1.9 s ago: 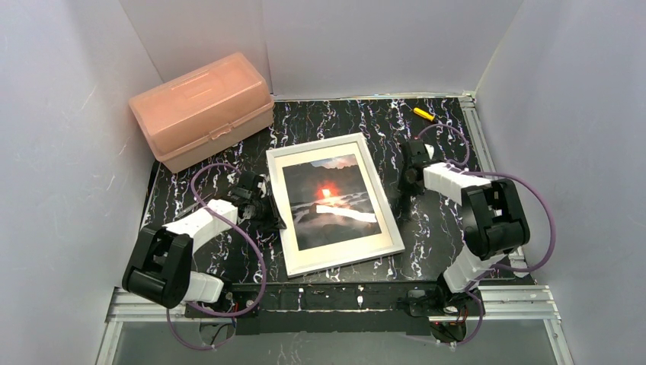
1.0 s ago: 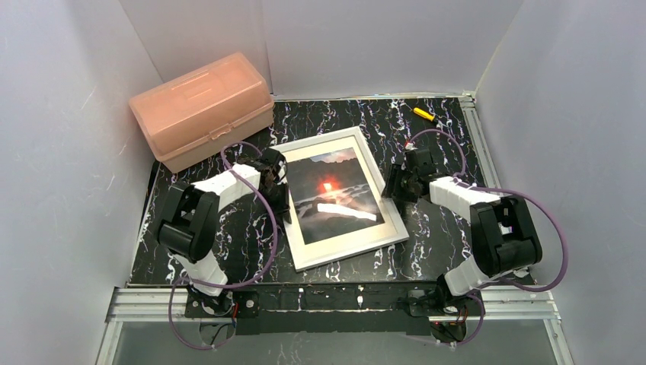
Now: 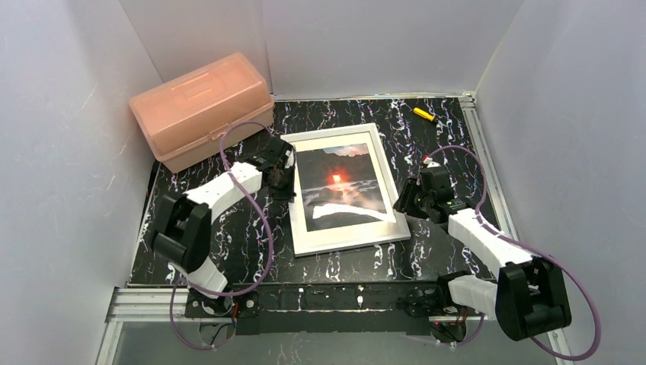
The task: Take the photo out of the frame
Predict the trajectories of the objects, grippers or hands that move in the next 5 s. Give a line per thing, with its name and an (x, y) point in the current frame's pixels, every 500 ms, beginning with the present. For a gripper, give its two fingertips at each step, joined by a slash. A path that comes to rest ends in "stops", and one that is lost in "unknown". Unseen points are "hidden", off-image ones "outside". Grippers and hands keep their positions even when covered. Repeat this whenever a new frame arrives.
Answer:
white picture frame: (340, 188) (340, 188) (340, 188) (338, 188) (336, 186) (331, 181) (327, 183) (326, 187) (321, 187) (312, 189) (304, 191)
robot's left gripper: (294, 201)/(295, 201) (284, 200)/(301, 198) (281, 203)/(299, 199) (288, 198)/(307, 197) (317, 195)/(334, 195) (330, 194)/(343, 192) (329, 195)/(343, 194) (321, 190)/(337, 188) (298, 194)/(316, 193) (289, 200)/(308, 199) (287, 200)/(306, 199)
robot's right gripper: (395, 205)/(406, 208) (390, 182)/(410, 186) (382, 190)/(400, 190) (390, 189)/(393, 189) (386, 187)/(391, 187) (386, 184)/(392, 184) (380, 165)/(380, 165) (373, 170)/(389, 169) (373, 189)/(388, 187) (375, 191)/(382, 190) (351, 194)/(357, 193)

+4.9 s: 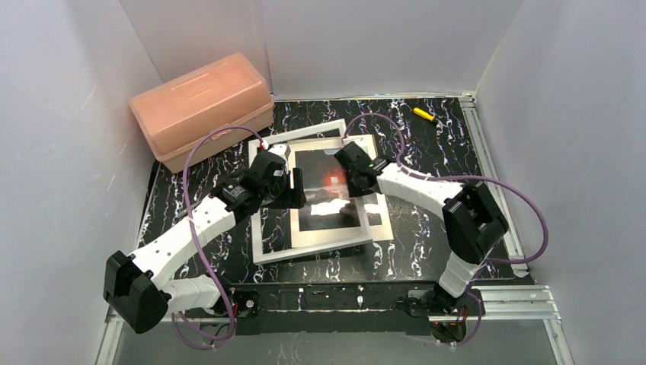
white picture frame: (305, 191) (296, 196) (291, 199) (291, 201) (291, 201) (290, 201) (290, 201) stops
robot's left gripper: (287, 200)/(306, 199) (283, 204)/(301, 203) (285, 209)/(303, 207) (298, 209)/(316, 209) (299, 212)/(317, 211) (298, 216)/(316, 216) (295, 217)/(313, 217) (294, 217)/(311, 217) (292, 216)/(309, 217) (293, 208)/(312, 210) (309, 204)/(329, 208)
robot's right gripper: (354, 192)/(361, 190) (343, 202)/(349, 202) (331, 202)/(350, 202) (373, 217)/(390, 220) (379, 230)/(395, 235) (378, 231)/(394, 237) (380, 236)/(394, 242) (377, 234)/(390, 240) (374, 231)/(385, 236) (368, 223)/(378, 227) (373, 222)/(387, 226)

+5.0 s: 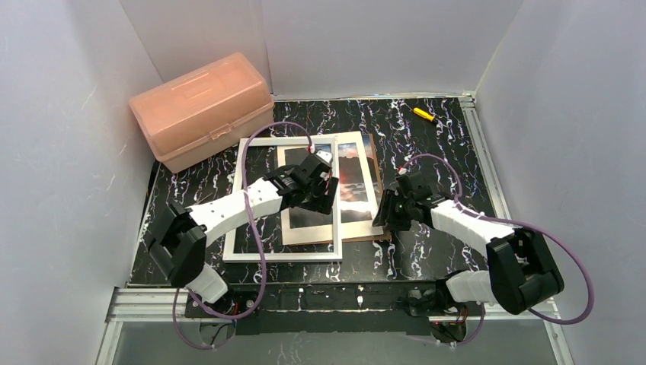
cream mat border: (326, 188) (326, 188) (320, 187) (317, 187) (314, 187) (310, 187) (306, 186) stops
robot's left gripper: (311, 203)/(330, 208) (318, 202)/(339, 205) (319, 203)/(338, 203) (328, 209)/(339, 208) (330, 206)/(337, 206) (333, 200)/(339, 200) (335, 200)/(341, 200) stops
robot's right gripper: (373, 223)/(387, 226) (374, 223)/(384, 225) (367, 221)/(376, 224) (354, 227)/(363, 230) (374, 219)/(386, 222) (374, 223)/(386, 225) (370, 222)/(378, 225) (365, 221)/(371, 225) (362, 219)/(368, 223) (363, 225)/(369, 229) (360, 218)/(363, 221)

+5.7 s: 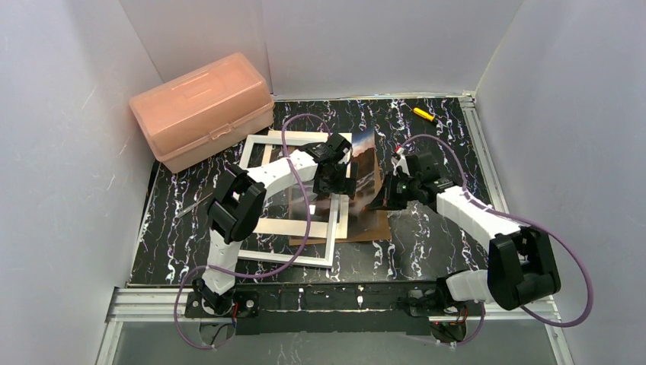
white picture frame: (287, 200) (289, 198) (289, 198) (289, 198) (291, 197) (293, 196) (295, 195) (295, 195) (293, 195) (298, 193) (304, 193)
sunset photo: (332, 184) (383, 171) (417, 166) (426, 164) (425, 176) stops
brown backing board: (335, 189) (335, 189) (335, 189) (335, 189) (335, 189) (335, 189) (335, 189) (335, 189) (332, 189) (318, 189) (306, 190)
robot's left gripper: (332, 197)/(354, 197) (330, 196)/(352, 197) (321, 192)/(344, 192) (326, 202)/(344, 201) (339, 204)/(347, 204) (344, 199)/(352, 198) (320, 192)/(344, 188) (236, 175)/(256, 159) (235, 199)/(255, 184) (247, 200)/(263, 183) (252, 200)/(270, 185)
robot's right gripper: (370, 205)/(370, 205) (422, 189)/(422, 189) (457, 178)/(457, 178) (464, 176)/(464, 176) (457, 179)/(479, 180) (397, 177)/(408, 178) (370, 177)/(390, 180) (361, 173)/(382, 179) (358, 170)/(377, 177) (347, 169)/(365, 178) (348, 175)/(368, 182)

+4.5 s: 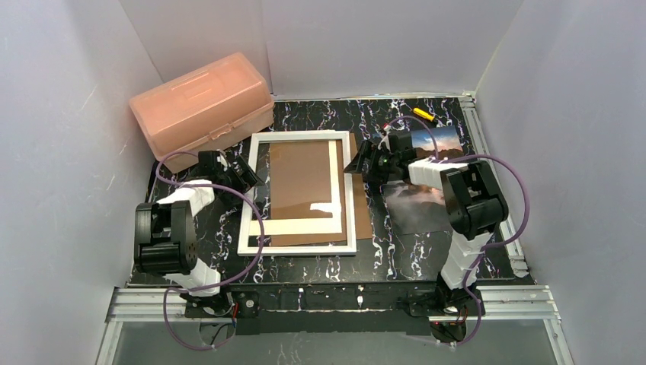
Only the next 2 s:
robot's left gripper: (248, 199)/(265, 183) (250, 200)/(269, 185) (234, 193)/(257, 182) (229, 194)/(253, 185) (217, 191)/(243, 181)
robot's right gripper: (345, 170)/(362, 178) (352, 174)/(373, 182) (395, 165)/(422, 170) (413, 180)/(443, 183) (422, 190)/(450, 193)

